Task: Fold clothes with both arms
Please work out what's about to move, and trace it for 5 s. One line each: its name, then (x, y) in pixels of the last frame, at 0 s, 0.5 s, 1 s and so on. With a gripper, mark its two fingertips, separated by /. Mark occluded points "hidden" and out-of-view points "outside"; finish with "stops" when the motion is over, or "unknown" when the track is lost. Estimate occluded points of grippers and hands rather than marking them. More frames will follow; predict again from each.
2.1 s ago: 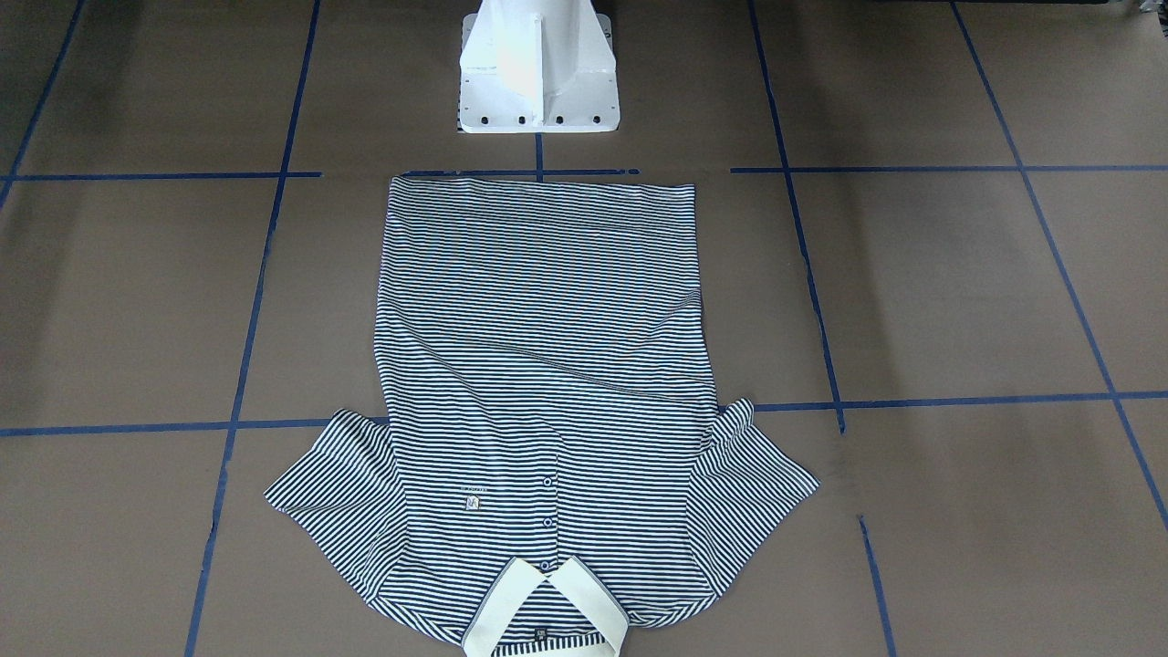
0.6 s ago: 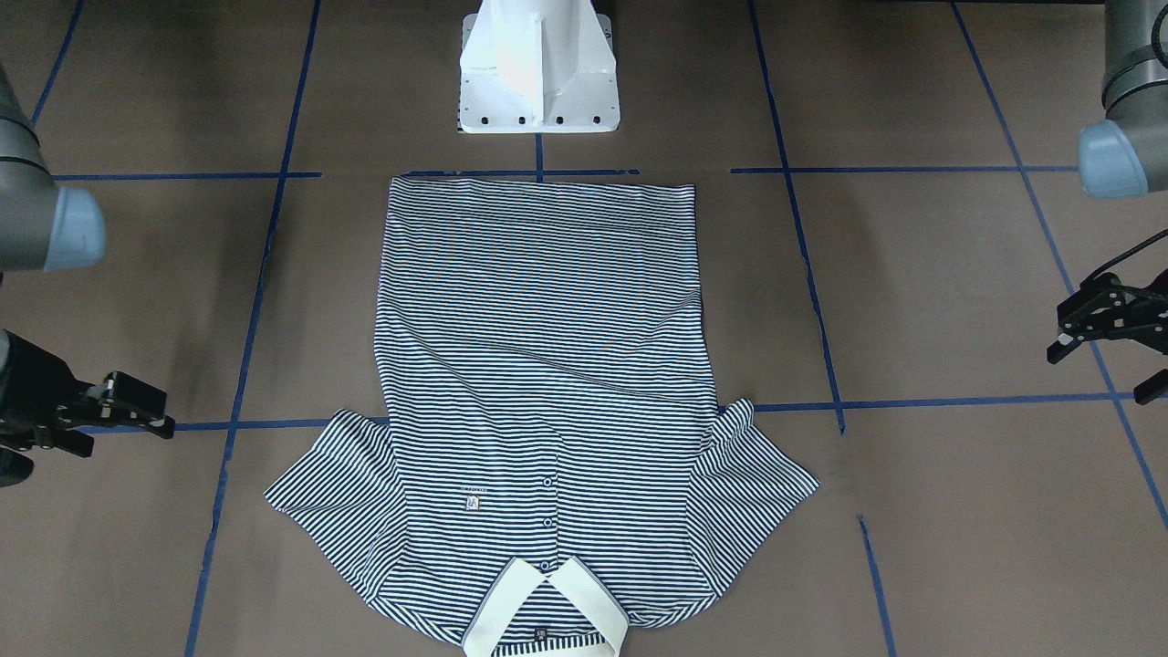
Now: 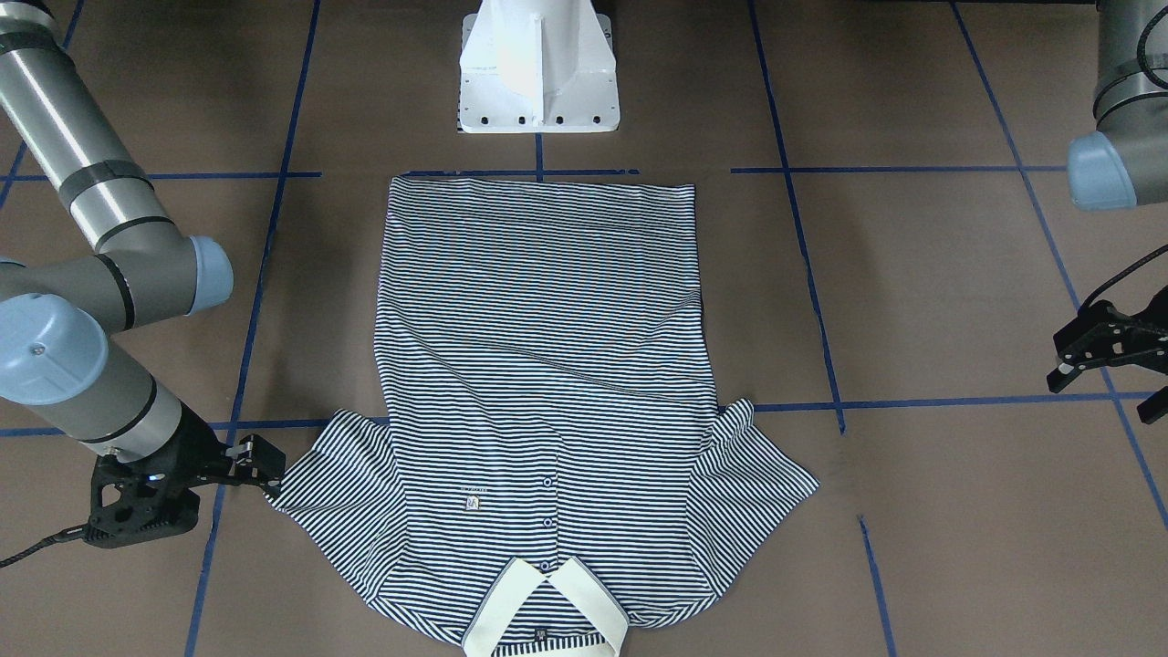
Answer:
robot's left gripper: (1139, 417)/(1054, 387) (1137, 415)/(1052, 387) (1136, 414)/(1050, 384) (1135, 413)/(1049, 383) (1135, 413)/(1049, 383) (1135, 414)/(1049, 384) (1136, 414)/(1050, 385) (1136, 413)/(1051, 384) (1136, 415)/(1050, 385) (1117, 425)/(1030, 398) (946, 433)/(872, 432)
robot's right gripper: (275, 490)/(200, 506) (302, 488)/(229, 504) (309, 479)/(242, 493) (307, 480)/(251, 492) (295, 489)/(279, 492) (307, 489)/(306, 489) (377, 445)/(376, 446) (453, 487)/(452, 487) (466, 502)/(461, 503) (500, 488)/(449, 496) (483, 440)/(405, 439)

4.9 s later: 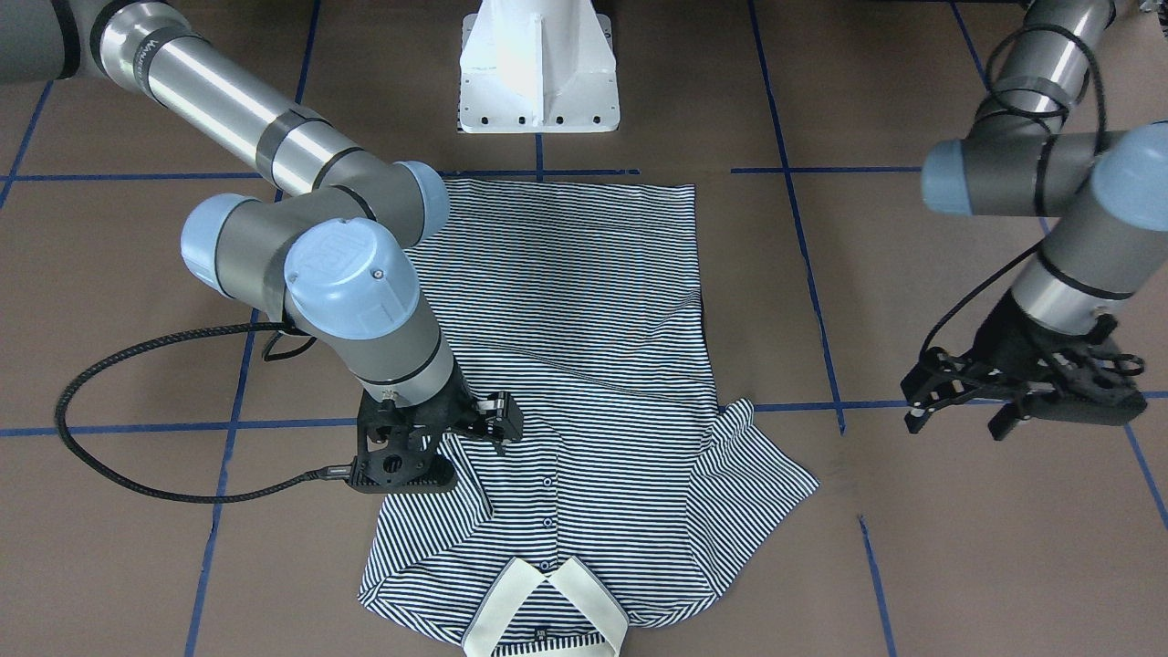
robot's left gripper: (993, 435)/(915, 427) (871, 434)/(806, 444) (841, 458)/(779, 470) (840, 482)/(778, 494) (839, 485)/(781, 496) (832, 488)/(783, 497) (825, 485)/(779, 494) (814, 488)/(783, 493) (780, 483)/(778, 483) (696, 471)/(695, 472) (633, 502)/(631, 502)
robot's right gripper: (500, 449)/(422, 451) (449, 436)/(370, 433) (444, 438)/(366, 436) (439, 441)/(361, 441) (422, 449)/(343, 450) (416, 452)/(336, 452) (413, 452)/(334, 453) (412, 452)/(333, 453) (408, 453)/(330, 453) (392, 454)/(315, 456) (384, 456)/(307, 458)

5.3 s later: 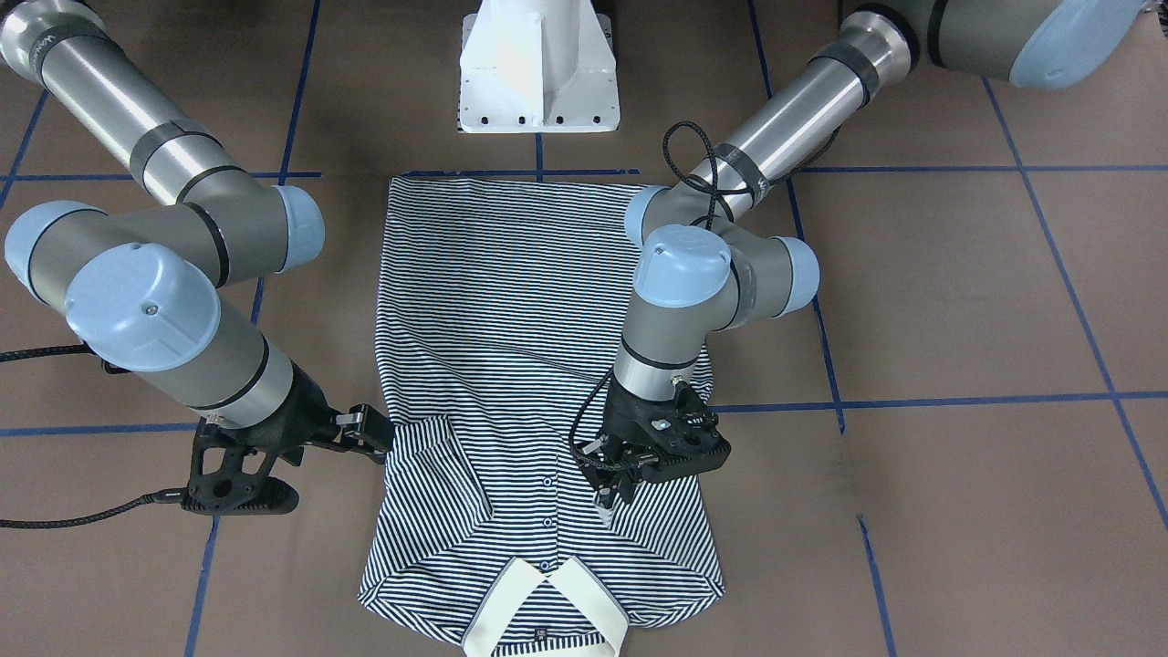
robot's left gripper: (622, 500)/(607, 504) (638, 466)/(575, 474) (718, 374)/(650, 370) (777, 285)/(707, 268) (773, 271)/(702, 253) (771, 271)/(701, 253) (772, 273)/(701, 255) (772, 275)/(702, 258) (770, 278)/(701, 262) (725, 243)/(666, 247) (699, 193)/(651, 211)
robot's right gripper: (381, 456)/(304, 458) (372, 441)/(296, 444) (356, 319)/(290, 321) (401, 224)/(346, 220) (417, 194)/(365, 189) (419, 191)/(371, 187) (416, 192)/(379, 189) (404, 190)/(393, 189) (408, 188)/(407, 188) (415, 180)/(414, 180) (420, 175)/(419, 175)

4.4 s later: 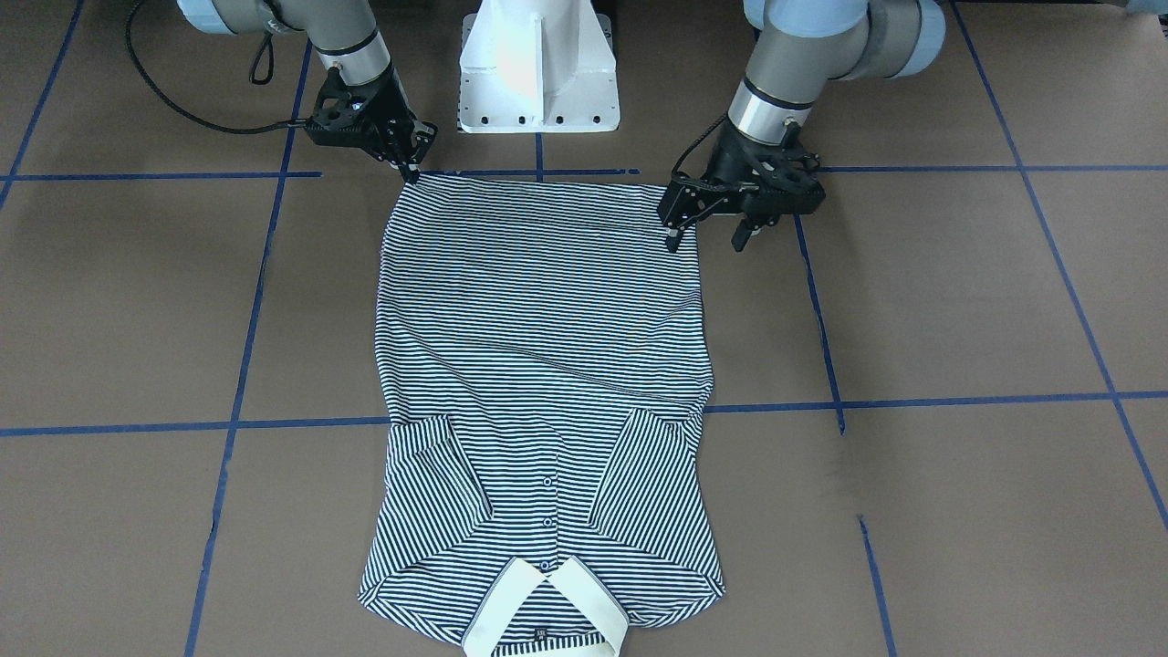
striped polo shirt: (542, 414) (542, 414) (542, 414) (542, 414) (543, 413) (545, 406) (548, 400) (549, 338) (551, 275) (554, 311) (558, 346)
robot's left gripper: (734, 251)/(673, 251) (698, 196)/(649, 213) (708, 188)/(664, 207) (710, 189)/(670, 206) (693, 197)/(681, 202) (682, 185)/(681, 186) (685, 143)/(684, 143) (677, 74)/(676, 74) (669, 36)/(668, 36) (692, 102)/(691, 103) (719, 194)/(718, 194)
robot's right gripper: (415, 182)/(413, 181) (420, 175)/(419, 175) (420, 175)/(419, 175) (420, 175)/(419, 175) (419, 175)/(418, 175) (417, 174)/(416, 174) (419, 138)/(418, 138) (395, 77)/(394, 77) (392, 65)/(391, 66) (389, 147)/(388, 148) (380, 243)/(379, 244)

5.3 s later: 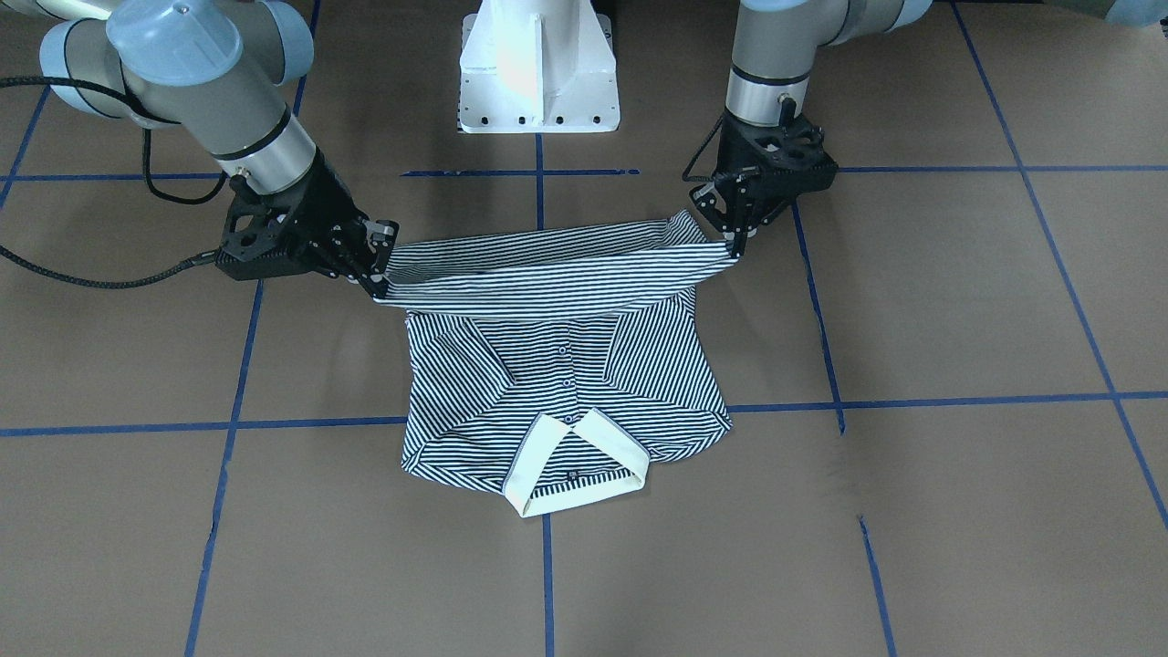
robot's left gripper: (734, 253)/(733, 254) (754, 332)/(752, 333) (761, 364)/(760, 364) (759, 388)/(758, 388) (758, 391)/(757, 391) (754, 391)/(753, 392) (762, 394)/(740, 399) (781, 381)/(717, 395) (766, 366)/(700, 376) (759, 359)/(692, 368) (756, 356)/(688, 363)
robot's right gripper: (383, 293)/(382, 293) (382, 397)/(380, 397) (381, 436)/(379, 436) (390, 456)/(389, 456) (388, 459)/(387, 459) (393, 458)/(392, 458) (409, 455)/(369, 453) (419, 443)/(354, 438) (416, 355)/(355, 344) (426, 306)/(370, 295) (427, 302)/(372, 291)

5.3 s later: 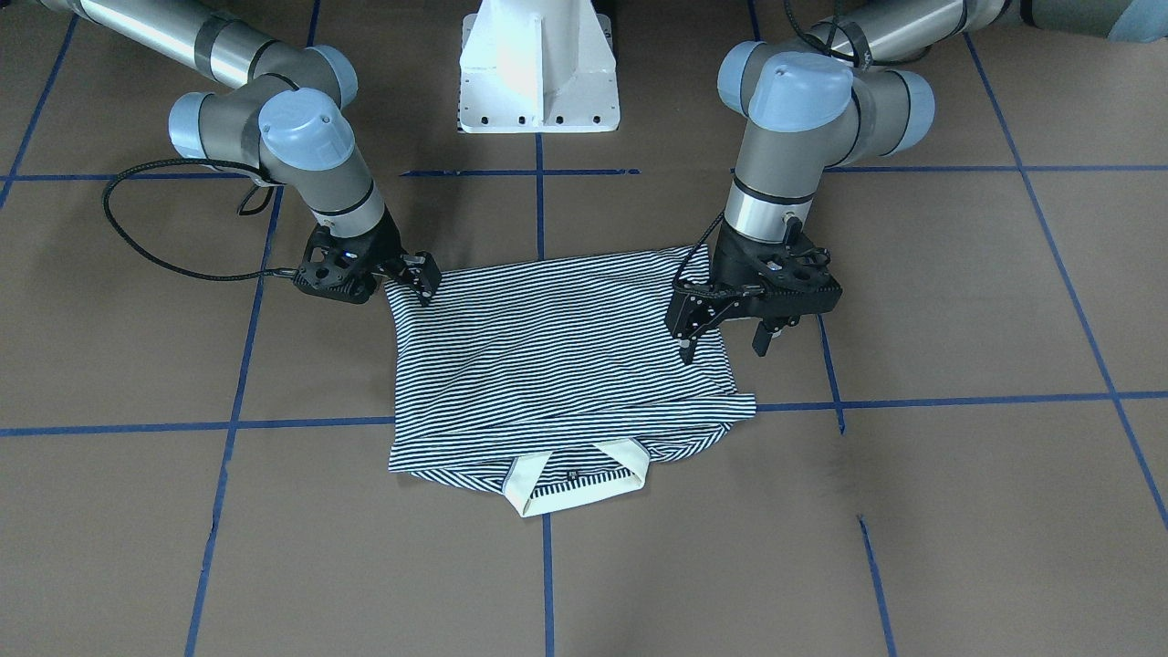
striped polo shirt: (558, 369) (558, 369) (558, 369) (508, 321) (457, 273) (439, 257) stops
robot's left gripper: (755, 354)/(687, 361) (755, 354)/(687, 361) (754, 354)/(686, 360) (751, 352)/(683, 358) (748, 349)/(679, 355) (739, 340)/(670, 344) (677, 264)/(616, 271) (622, 177)/(574, 196) (611, 158)/(567, 178) (615, 172)/(573, 193) (609, 177)/(575, 194)
robot's right gripper: (427, 302)/(375, 291) (411, 298)/(397, 296) (400, 290)/(399, 289) (377, 234)/(375, 233) (328, 162)/(326, 162) (325, 139)/(309, 136) (365, 152)/(310, 147) (380, 169)/(323, 168) (376, 175)/(319, 175) stops

